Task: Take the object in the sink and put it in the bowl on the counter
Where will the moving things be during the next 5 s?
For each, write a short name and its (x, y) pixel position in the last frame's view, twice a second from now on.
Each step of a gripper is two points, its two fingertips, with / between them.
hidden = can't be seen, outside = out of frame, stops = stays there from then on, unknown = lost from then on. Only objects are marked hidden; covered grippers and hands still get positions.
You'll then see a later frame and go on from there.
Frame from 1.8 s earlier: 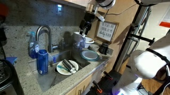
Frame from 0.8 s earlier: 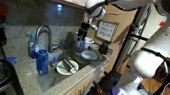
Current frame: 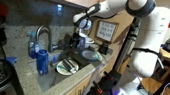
gripper: (76, 48)/(71, 48) (74, 47)/(69, 47) (75, 48)/(69, 48) (73, 53)/(68, 53) (70, 55)/(65, 56) (70, 56)/(65, 57) (70, 58)/(64, 60) (71, 60)/(65, 61) (73, 61)/(67, 62) stops

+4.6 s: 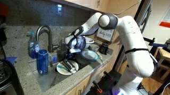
stainless steel tumbler: (69, 65) (69, 65) (69, 65) (69, 65) (68, 65) (67, 65) (66, 65) (66, 65) (67, 63) (67, 61) (66, 59)
gripper: (73, 61)/(67, 62) (73, 61)/(67, 63) (71, 63)/(66, 64) (70, 63)/(65, 64) (69, 63)/(64, 64) (68, 62)/(63, 64) (67, 62)/(62, 64) (67, 61)/(62, 63) (68, 59)/(62, 61) (69, 56)/(64, 58) (69, 54)/(63, 56)

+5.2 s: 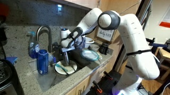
stainless steel tumbler: (66, 58) (65, 57) (64, 56) (64, 56) (65, 56) (65, 57) (64, 57) (64, 57) (67, 55) (71, 53) (76, 53)
gripper: (68, 54)/(63, 56) (67, 53)/(61, 55) (66, 52)/(60, 54) (67, 51)/(60, 53) (68, 52)/(60, 54) (68, 52)/(60, 54) (67, 53)/(60, 54) (65, 52)/(57, 54) (67, 51)/(60, 53) (73, 47)/(65, 49) (77, 48)/(70, 49)

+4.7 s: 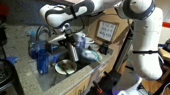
stainless steel tumbler: (73, 52) (78, 54) (84, 51) (87, 49) (89, 48) (92, 46) stops
gripper: (74, 47)/(67, 48) (80, 49)/(73, 50) (85, 45)/(79, 47) (88, 44)/(82, 45) (91, 44)/(86, 45) (94, 41)/(88, 43) (94, 41)/(89, 42) (94, 41)/(89, 43) stops

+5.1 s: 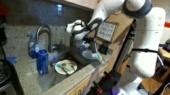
stainless steel tumbler: (93, 46) (94, 46) (94, 46) (93, 46) (92, 47) (93, 47) (93, 47) (93, 47) (92, 48) (92, 48) (91, 49)
gripper: (95, 42)/(90, 43) (96, 43)/(91, 44) (95, 43)/(91, 43) (94, 44)/(90, 44) (93, 44)/(89, 44) (94, 44)/(90, 44) (95, 45)/(91, 45) (94, 45)/(91, 45) (93, 46)/(90, 45) stops

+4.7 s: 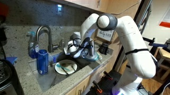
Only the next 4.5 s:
gripper: (93, 46)/(90, 46) (93, 46)/(89, 46) (92, 46)/(89, 45) (91, 45)/(88, 44) (91, 45)/(88, 44) (91, 45)/(88, 44) (90, 46)/(86, 45) (89, 45)/(85, 44) (86, 44)/(82, 44) (81, 44)/(76, 44)

